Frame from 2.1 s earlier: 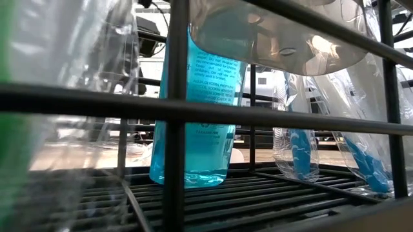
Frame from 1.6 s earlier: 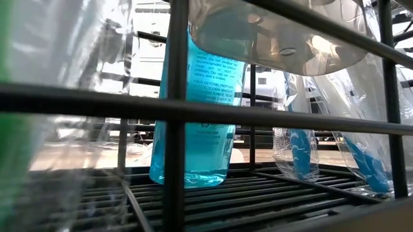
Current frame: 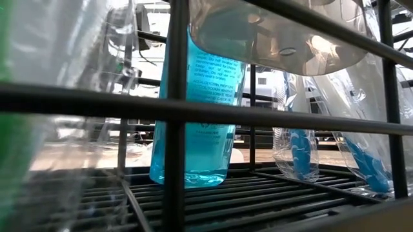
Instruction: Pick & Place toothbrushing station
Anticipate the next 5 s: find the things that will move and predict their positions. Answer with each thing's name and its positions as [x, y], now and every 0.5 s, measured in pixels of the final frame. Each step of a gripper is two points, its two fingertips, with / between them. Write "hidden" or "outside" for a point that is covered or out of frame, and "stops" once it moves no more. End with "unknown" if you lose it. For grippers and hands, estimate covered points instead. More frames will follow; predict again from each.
left gripper: [74, 147]/[102, 147] [75, 152]/[93, 152] [77, 152]/[87, 152] [80, 130]/[90, 130] [99, 68]/[108, 68] [110, 10]/[118, 10] outside outside outside outside outside

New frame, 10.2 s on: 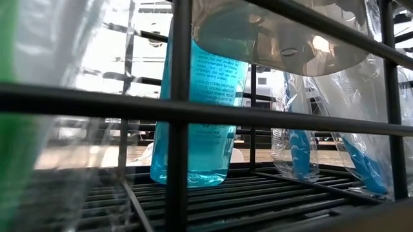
left gripper: outside outside outside outside [161, 74]/[134, 77] [161, 74]/[139, 82] [161, 85]/[141, 90] [160, 92]/[142, 95] [160, 93]/[142, 97] [159, 95]/[141, 97] [156, 97]/[137, 97]
right gripper: outside outside outside outside outside outside outside outside outside [179, 103]/[220, 103] [181, 116]/[226, 116]

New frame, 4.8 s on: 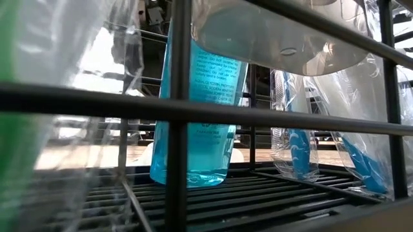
left gripper: [158, 97]/[139, 97] [154, 97]/[135, 97] [147, 95]/[126, 97] [141, 93]/[117, 97] [141, 93]/[116, 97] [141, 93]/[116, 97] [141, 93]/[116, 97] [141, 93]/[116, 97] [141, 93]/[116, 97] [142, 92]/[117, 95] [143, 90]/[117, 93]
right gripper: [181, 113]/[226, 113] [183, 121]/[226, 121] [186, 130]/[226, 130] [187, 143]/[226, 143] [187, 151]/[224, 151] [188, 155]/[221, 155] [189, 155]/[218, 155] [190, 155]/[216, 155] [190, 151]/[216, 151] [190, 145]/[216, 145] [188, 138]/[214, 138]

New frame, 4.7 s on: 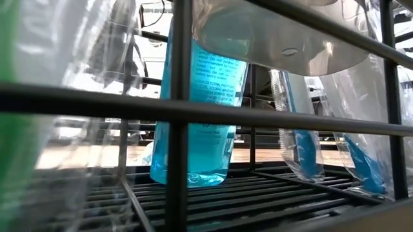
left gripper: [143, 90]/[117, 93] [142, 90]/[117, 93] [152, 90]/[123, 93] [154, 90]/[125, 93] [156, 90]/[126, 93] [158, 90]/[126, 93] [158, 89]/[123, 92] [159, 89]/[121, 92] stops
right gripper: [190, 142]/[216, 142] [187, 135]/[213, 135] [177, 126]/[206, 126] [175, 126]/[206, 126] [176, 126]/[211, 126] [180, 126]/[218, 126] [183, 128]/[222, 128] [184, 134]/[224, 134] [184, 143]/[227, 143] [184, 152]/[228, 152] [184, 159]/[229, 159]

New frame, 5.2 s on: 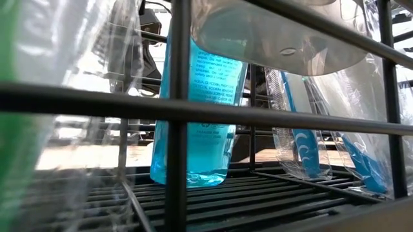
left gripper: [161, 87]/[119, 92] [161, 87]/[119, 92] [161, 87]/[119, 92] [161, 87]/[119, 92] [161, 87]/[119, 92] [162, 83]/[121, 89] [168, 72]/[131, 77] [175, 57]/[144, 59] [182, 43]/[156, 45] [192, 26]/[168, 27] [194, 20]/[171, 20]
right gripper: [184, 161]/[229, 162] [184, 161]/[228, 162] [184, 161]/[229, 162] [184, 160]/[234, 162] [184, 153]/[240, 154] [184, 135]/[238, 135] outside outside outside outside outside

